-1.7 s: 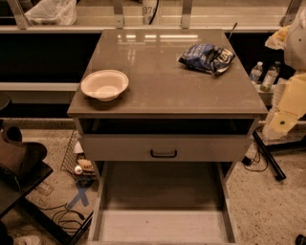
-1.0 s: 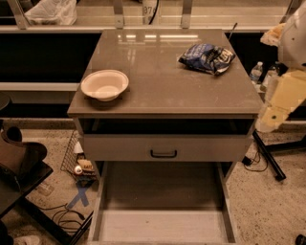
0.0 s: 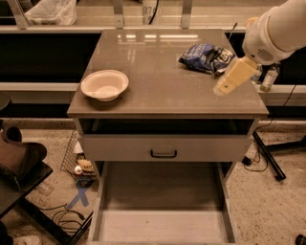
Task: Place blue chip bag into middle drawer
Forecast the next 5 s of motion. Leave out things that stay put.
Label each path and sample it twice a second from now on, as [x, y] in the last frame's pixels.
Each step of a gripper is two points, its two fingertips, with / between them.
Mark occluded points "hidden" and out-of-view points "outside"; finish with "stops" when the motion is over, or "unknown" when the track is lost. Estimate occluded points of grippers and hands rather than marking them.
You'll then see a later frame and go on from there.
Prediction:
blue chip bag: [207, 59] [207, 59] [207, 59] [207, 59] [207, 59] [205, 59] [203, 59] [202, 58] [202, 56] [203, 53] [220, 56]
robot gripper with yellow fingers: [217, 94]/[218, 88] [200, 72]/[202, 65] [190, 64]/[192, 58] [185, 65]/[187, 58] [179, 67]/[182, 58] [181, 67]/[184, 57] [182, 66]/[186, 57] [184, 64]/[189, 55] [186, 61]/[191, 54] [189, 53]/[194, 47] [206, 54]/[213, 47]

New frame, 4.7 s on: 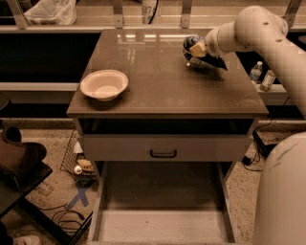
blue chip bag: [204, 52] [228, 57] [252, 63] [271, 67] [281, 70] [291, 74] [293, 89] [276, 122] [259, 141] [241, 152] [223, 164]
robot gripper with yellow fingers: [190, 50]/[195, 45] [214, 55]/[222, 47] [238, 60]/[250, 50] [258, 66]/[272, 54] [272, 72]/[284, 61] [285, 77]/[297, 68] [289, 95]/[301, 85] [269, 127]/[285, 113] [252, 146]/[268, 130] [236, 158]/[250, 142] [220, 169]/[231, 153]

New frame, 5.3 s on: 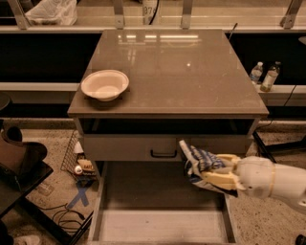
blue chip bag: [206, 169] [182, 174] [165, 180] [161, 183] [159, 184] [155, 208] [152, 206] [150, 200] [149, 211] [150, 201] [151, 191]
robot gripper with yellow fingers: [201, 176]/[213, 158] [179, 184]/[187, 165] [163, 189]/[170, 170] [159, 192]/[165, 174] [157, 193]/[162, 175] [159, 211]/[169, 161] [156, 207]/[165, 158] [153, 200]/[161, 156] [155, 209]/[167, 150] [154, 198]/[162, 158] [152, 188]/[156, 167]

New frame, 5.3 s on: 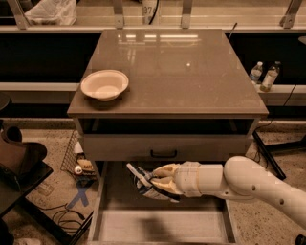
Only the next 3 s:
blue chip bag: [152, 184] [148, 190] [159, 192] [163, 190] [162, 190] [148, 229] [147, 229]
robot gripper with yellow fingers: [151, 181]/[153, 173] [147, 189]/[149, 181] [158, 194]/[159, 185] [163, 193]/[165, 184] [163, 193]/[164, 184] [161, 212]/[168, 166] [163, 223]/[172, 157]

